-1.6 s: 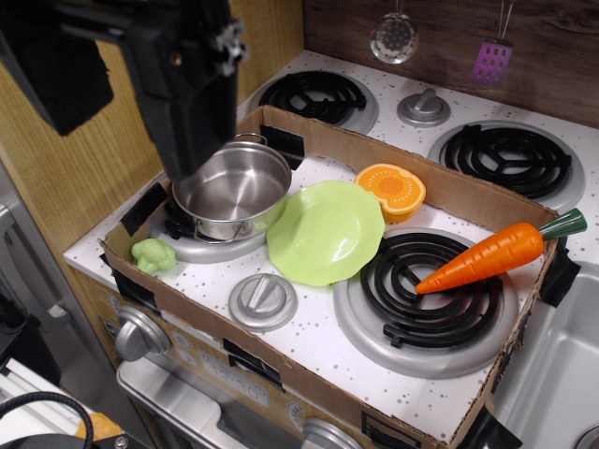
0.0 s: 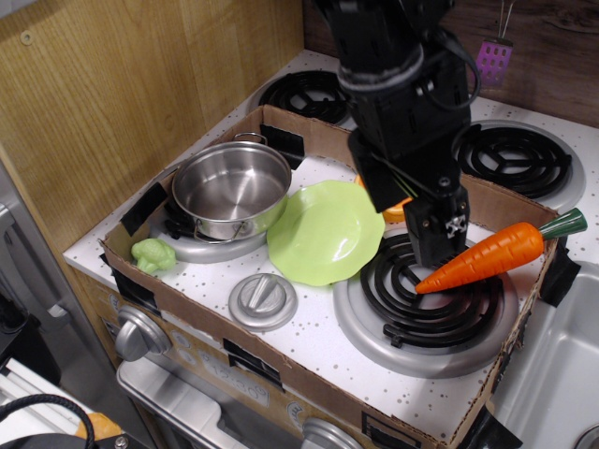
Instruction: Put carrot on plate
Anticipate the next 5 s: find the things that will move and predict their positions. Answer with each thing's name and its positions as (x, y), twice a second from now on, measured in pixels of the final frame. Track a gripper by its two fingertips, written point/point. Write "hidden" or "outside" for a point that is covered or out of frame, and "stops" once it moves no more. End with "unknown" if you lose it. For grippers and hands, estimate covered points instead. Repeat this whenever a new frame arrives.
orange toy carrot: (501, 253) (501, 253) (501, 253) (501, 253) (501, 253) (491, 249) (449, 218) (398, 186) (376, 186) (371, 194) (371, 210)
black robot gripper: (435, 262)/(386, 208) (471, 262)/(431, 209) (497, 261)/(463, 212) (505, 280)/(474, 235) (496, 284)/(468, 239) (481, 282)/(464, 252) (441, 251)/(423, 220) (392, 217)/(373, 188) (375, 216)/(353, 193) (375, 223)/(351, 201) (378, 240)/(352, 219)

